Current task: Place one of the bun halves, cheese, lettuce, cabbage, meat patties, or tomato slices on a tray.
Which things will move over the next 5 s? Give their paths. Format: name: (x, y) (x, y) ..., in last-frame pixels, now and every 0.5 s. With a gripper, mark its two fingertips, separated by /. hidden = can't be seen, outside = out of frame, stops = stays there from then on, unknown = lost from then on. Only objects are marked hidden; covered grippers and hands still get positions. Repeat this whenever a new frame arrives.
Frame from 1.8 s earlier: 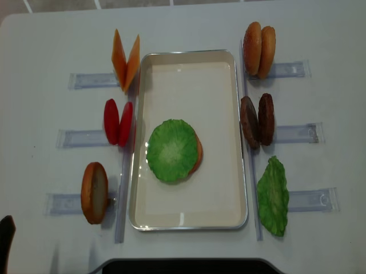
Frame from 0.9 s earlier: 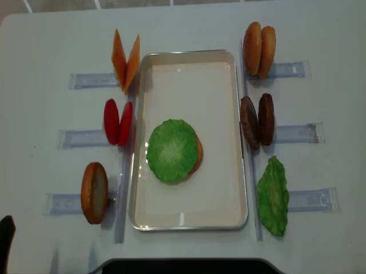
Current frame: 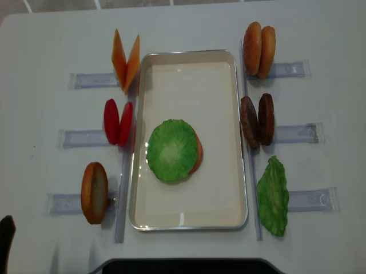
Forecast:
red tomato slice: (125, 124) (125, 124) (125, 124) (125, 124) (125, 124) (125, 124) (125, 124) (121, 123) (136, 107) (146, 102) (161, 109)
black robot gripper: (0, 218)/(10, 216) (0, 228)/(3, 226) (0, 146)/(34, 144) (34, 117)/(71, 116) (68, 98)/(106, 96) (96, 109)/(132, 103) (110, 121)/(142, 116) (117, 124)/(129, 123) (133, 107)/(139, 107) (142, 102)/(148, 102) (157, 110)/(164, 110)

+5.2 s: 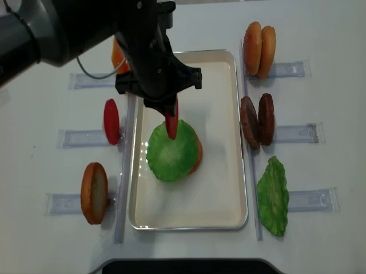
red tomato slice: (172, 114) (189, 141) (178, 139) (174, 138) (180, 140) (179, 147) (175, 149) (170, 151) stops
black robot gripper: (168, 116)/(175, 115) (186, 141)/(193, 137) (174, 138)/(181, 134) (170, 138)/(176, 133) (176, 140)/(182, 134) (175, 146)/(181, 141) (165, 152)/(181, 147) (149, 138)/(178, 132) (131, 115)/(167, 110) (107, 112)/(145, 112) (58, 102)/(98, 104)

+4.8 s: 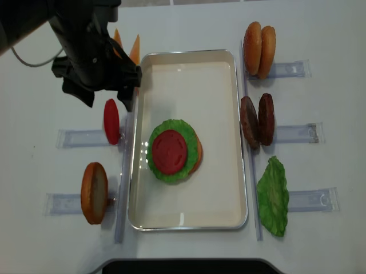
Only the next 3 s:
black robot gripper: (91, 107)/(130, 111) (12, 97)/(52, 96) (7, 162)/(32, 161) (2, 227)/(12, 226) (0, 251)/(2, 249) (0, 228)/(3, 226) (0, 216)/(3, 215)

